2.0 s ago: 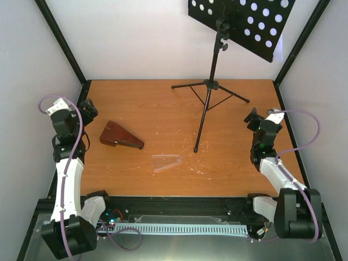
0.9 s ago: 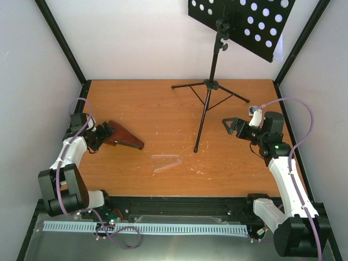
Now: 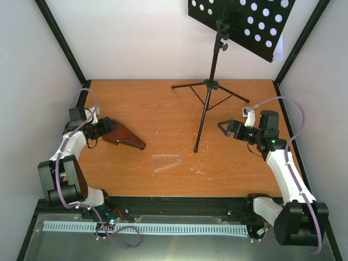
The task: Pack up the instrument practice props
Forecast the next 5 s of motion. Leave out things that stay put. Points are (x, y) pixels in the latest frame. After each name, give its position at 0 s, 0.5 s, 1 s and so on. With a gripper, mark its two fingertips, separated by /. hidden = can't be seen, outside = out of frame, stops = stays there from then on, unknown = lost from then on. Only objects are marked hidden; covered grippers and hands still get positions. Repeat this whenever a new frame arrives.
brown wooden metronome: (121, 135) (132, 135) (140, 134) (140, 134) (140, 134) (141, 134) (141, 134) (137, 138) stops
robot's left gripper: (105, 129)/(116, 123) (115, 138)/(124, 131) (131, 141)/(140, 136) (120, 104)/(134, 101) (144, 121)/(159, 121) (146, 122)/(160, 125) (147, 123)/(160, 127) (137, 123)/(151, 128) (140, 118)/(156, 124) (141, 122)/(153, 128) (141, 119)/(149, 122)
robot's right gripper: (218, 124)/(231, 128) (216, 127)/(228, 131) (214, 128)/(226, 132) (215, 129)/(227, 133) (216, 132)/(229, 135) (216, 133)/(229, 136) (216, 136)/(229, 139) (217, 137)/(230, 141) (218, 140)/(231, 143) stops

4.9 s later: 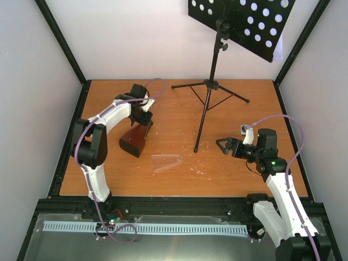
brown wooden metronome: (136, 139) (136, 139) (136, 139) (138, 134) (147, 123) (160, 131) (167, 135) stops
robot's left gripper: (142, 119)/(149, 122) (139, 121)/(152, 126) (142, 124)/(150, 128) (142, 123)/(150, 126) (148, 104)/(156, 107) (159, 109)/(166, 114) (167, 116)/(174, 122) (162, 114)/(174, 124) (151, 119)/(165, 122) (147, 138)/(155, 131) (151, 141)/(158, 132)
robot's right gripper: (217, 141)/(230, 145) (217, 141)/(230, 145) (217, 141)/(231, 145) (218, 142)/(231, 145) (218, 142)/(232, 145) (217, 144)/(231, 147) (217, 144)/(230, 146) (217, 144)/(230, 145) (209, 139)/(219, 139) (184, 132)/(191, 132) (180, 129)/(186, 129)

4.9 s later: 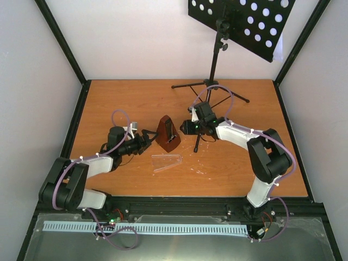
robot's left gripper: (151, 143)/(158, 134) (155, 136)/(161, 128) (158, 133)/(165, 128) (157, 125)/(164, 123) (157, 100)/(166, 99) (162, 111)/(166, 111) stops
robot's right gripper: (180, 129)/(186, 129) (173, 136)/(179, 135) (173, 147)/(180, 145) (179, 139)/(191, 133) (172, 126)/(183, 114) (170, 126)/(178, 112) (168, 128)/(176, 113) (168, 124)/(175, 112) stops

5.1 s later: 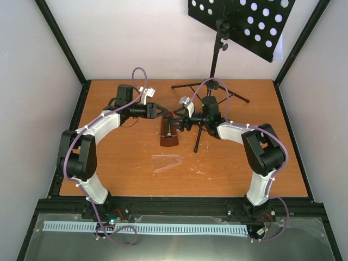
robot's left gripper: (164, 112)/(167, 112) (164, 111)/(167, 112) (164, 112)/(167, 112) (164, 111)/(167, 112) (159, 110)/(167, 111) (155, 107)/(169, 115) (155, 119)/(171, 124) (155, 119)/(170, 123) (156, 119)/(171, 123) (158, 119)/(170, 123) (159, 119)/(169, 123)
robot's right gripper: (168, 122)/(173, 113) (168, 122)/(173, 112) (167, 122)/(173, 111) (165, 122)/(172, 110) (167, 120)/(174, 106) (180, 117)/(192, 105) (197, 113)/(214, 106) (198, 116)/(215, 110) stops

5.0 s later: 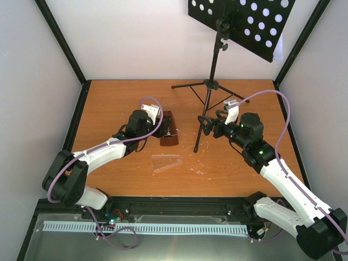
clear plastic metronome cover: (165, 162) (165, 162) (165, 162) (165, 162) (165, 162) (166, 163) (170, 164) (169, 164) (169, 163) (169, 161) (177, 149)
robot's left gripper: (159, 120)/(169, 123) (155, 120)/(170, 125) (155, 148)/(166, 152) (156, 153)/(166, 156) (154, 151)/(164, 153) (156, 155)/(165, 157) (160, 161)/(168, 164) (159, 160)/(165, 162) (160, 162)/(164, 163) (162, 163)/(162, 163) (170, 157)/(170, 157)
robot's right gripper: (199, 117)/(216, 112) (200, 117)/(217, 112) (203, 123)/(221, 119) (203, 123)/(220, 119) (201, 125)/(218, 121) (200, 126)/(217, 121) (200, 126)/(217, 122) (200, 126)/(216, 122) (202, 126)/(220, 122) (205, 124)/(223, 122) (207, 123)/(221, 121)

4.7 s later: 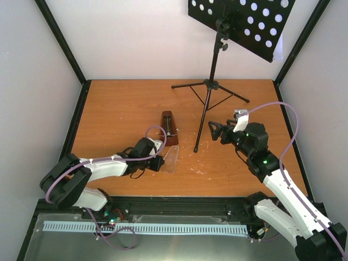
clear plastic metronome cover: (170, 160) (183, 140) (191, 129) (193, 126) (194, 125) (195, 125) (198, 128) (201, 139) (212, 156) (226, 174) (237, 184)
robot's left gripper: (163, 162)/(164, 162) (179, 145)/(180, 145) (188, 135)/(188, 135) (189, 130)/(190, 130) (190, 129)/(190, 129) (190, 129)/(191, 130) (168, 124)/(175, 126) (158, 133)/(170, 134) (158, 133)/(171, 136) (159, 135)/(172, 138) (171, 140)/(182, 146)
robot's right gripper: (209, 122)/(227, 121) (200, 126)/(211, 121) (198, 122)/(201, 119) (196, 118)/(197, 115) (195, 117)/(195, 114) (195, 116)/(195, 114) (198, 121)/(202, 119) (199, 133)/(206, 131) (201, 133)/(208, 129) (203, 137)/(211, 131) (204, 137)/(214, 132)

